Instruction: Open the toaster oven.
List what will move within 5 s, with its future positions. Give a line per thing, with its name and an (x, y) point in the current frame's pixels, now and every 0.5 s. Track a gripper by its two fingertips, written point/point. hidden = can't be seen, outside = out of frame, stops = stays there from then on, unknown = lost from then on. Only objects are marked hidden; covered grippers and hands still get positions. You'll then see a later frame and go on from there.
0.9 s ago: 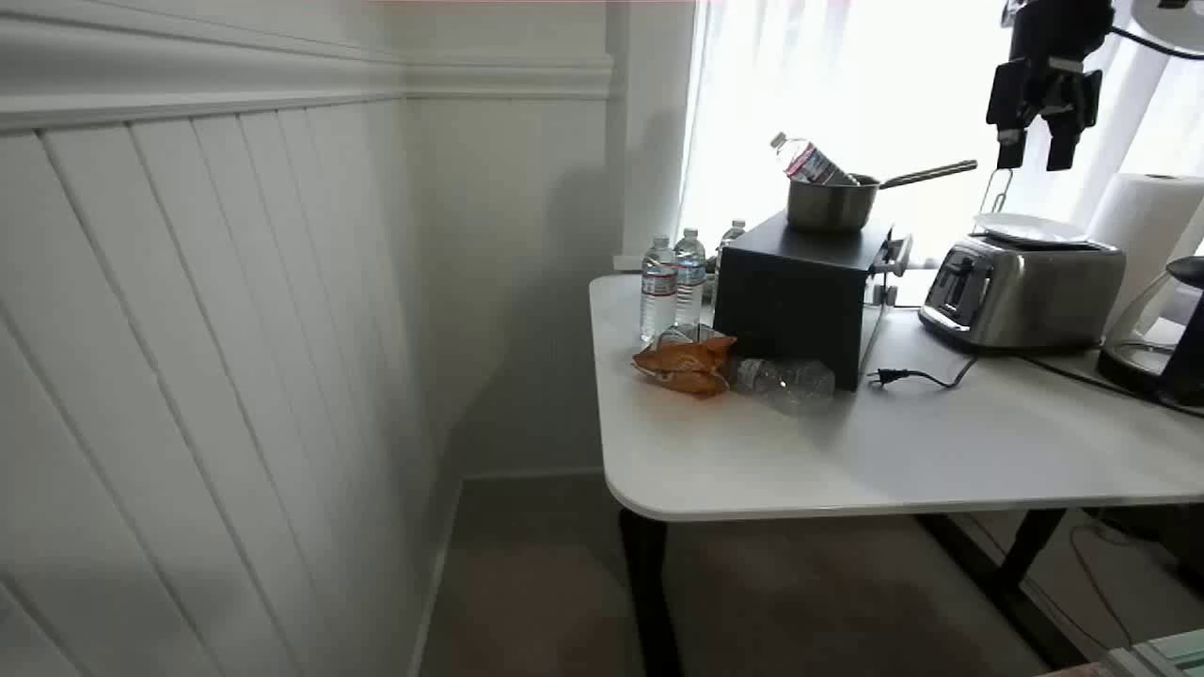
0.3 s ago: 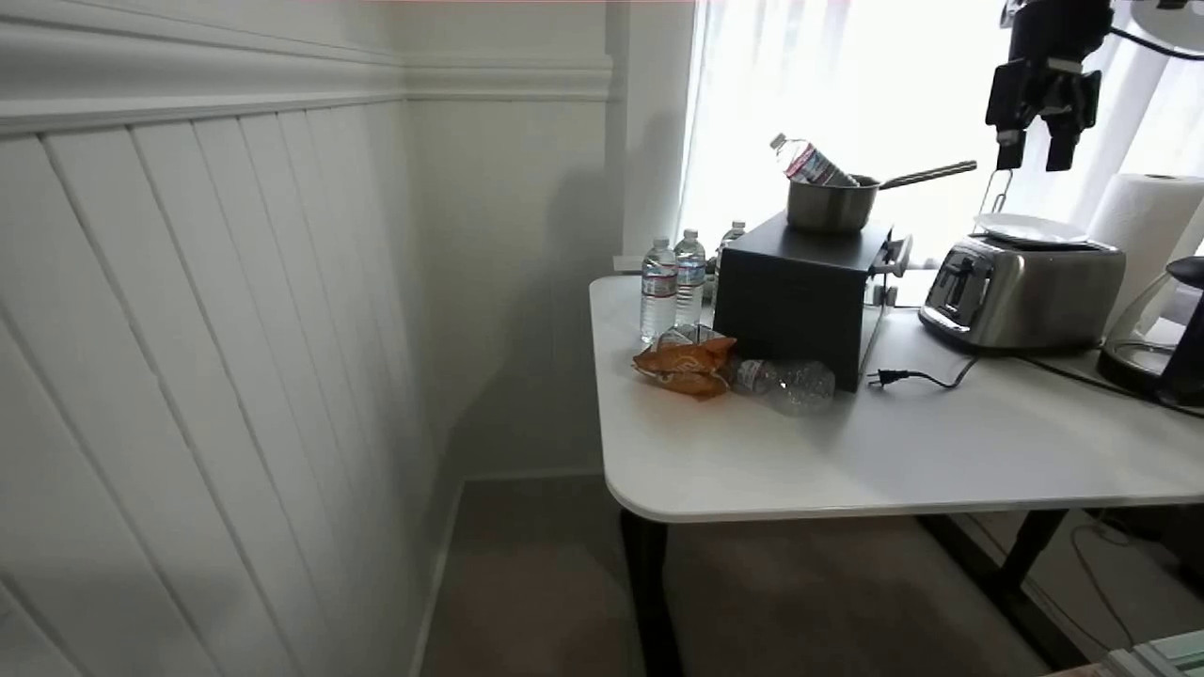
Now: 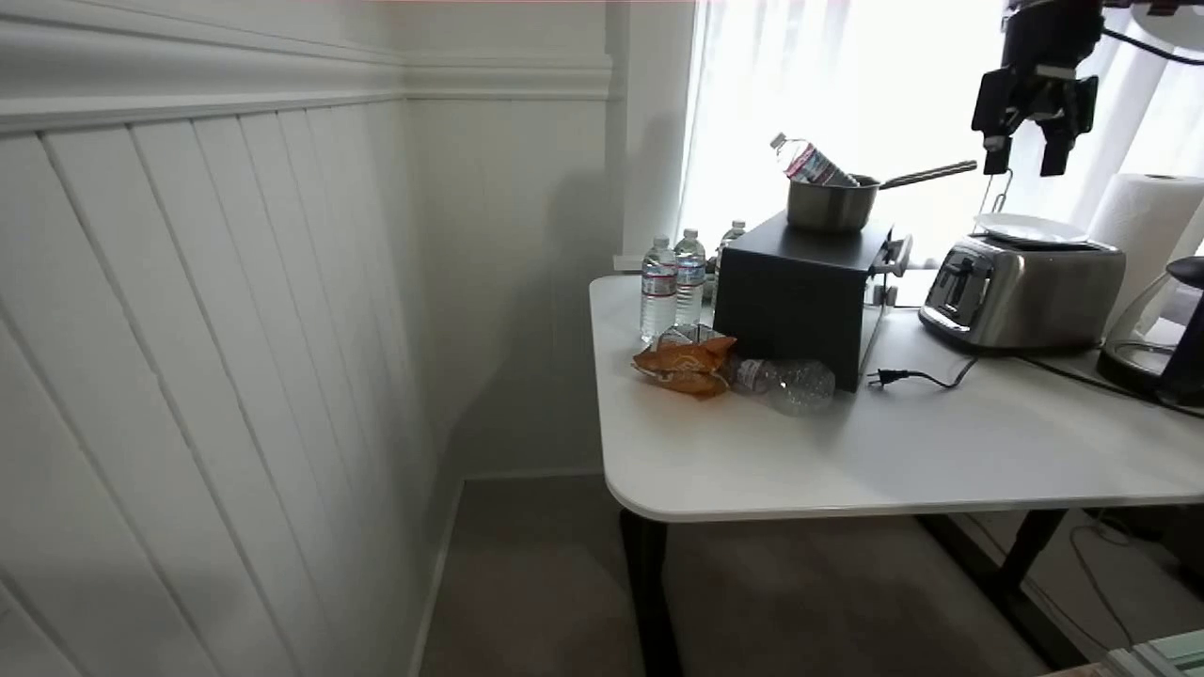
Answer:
toaster oven glass door: (879, 303) (879, 303) (879, 303) (879, 303) (879, 303) (879, 303) (879, 303) (881, 303) (895, 312) (914, 325) (934, 339)
gripper: (1053, 175)/(999, 175) (1036, 207)/(964, 204) (1017, 232)/(949, 220) (1009, 243)/(941, 230) (990, 257)/(925, 241) (965, 269)/(905, 248) (953, 273)/(895, 248) (960, 282)/(902, 258) (992, 288)/(930, 265) (1046, 314)/(978, 291) (1065, 321)/(996, 298)

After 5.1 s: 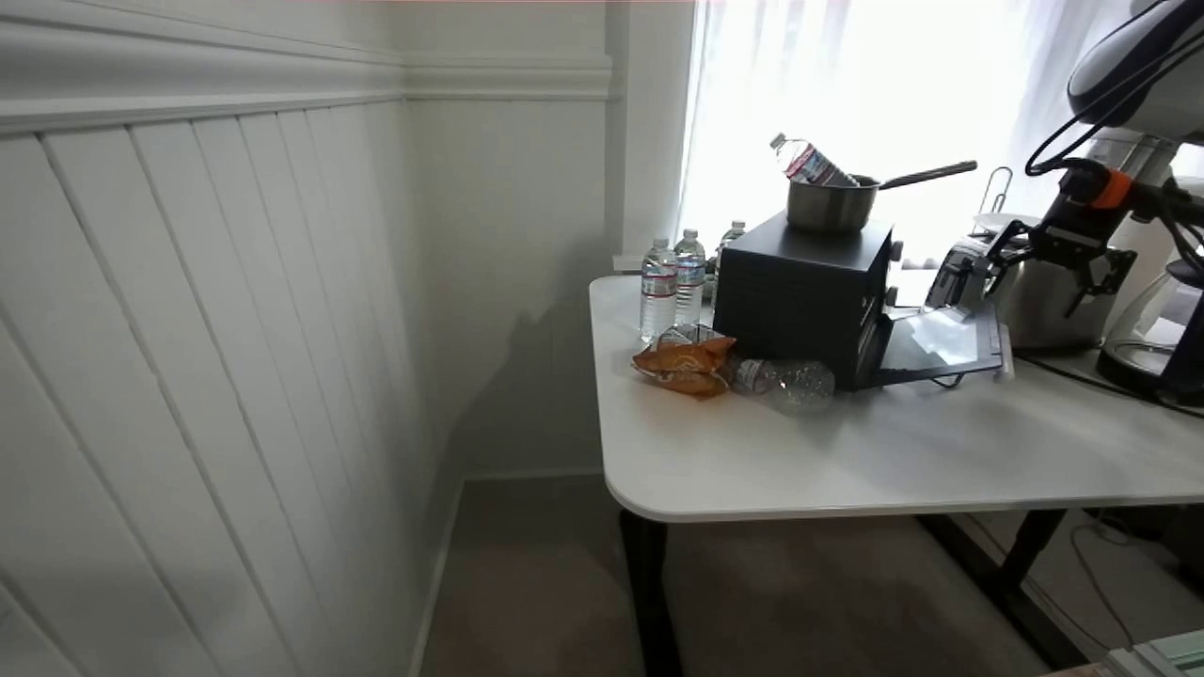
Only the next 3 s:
gripper: (1062, 316)/(994, 294) (1047, 279)/(978, 273) (1033, 263)/(966, 263) (996, 296)/(925, 294) (960, 291)/(884, 291) (963, 233)/(876, 232) (984, 204)/(891, 204)

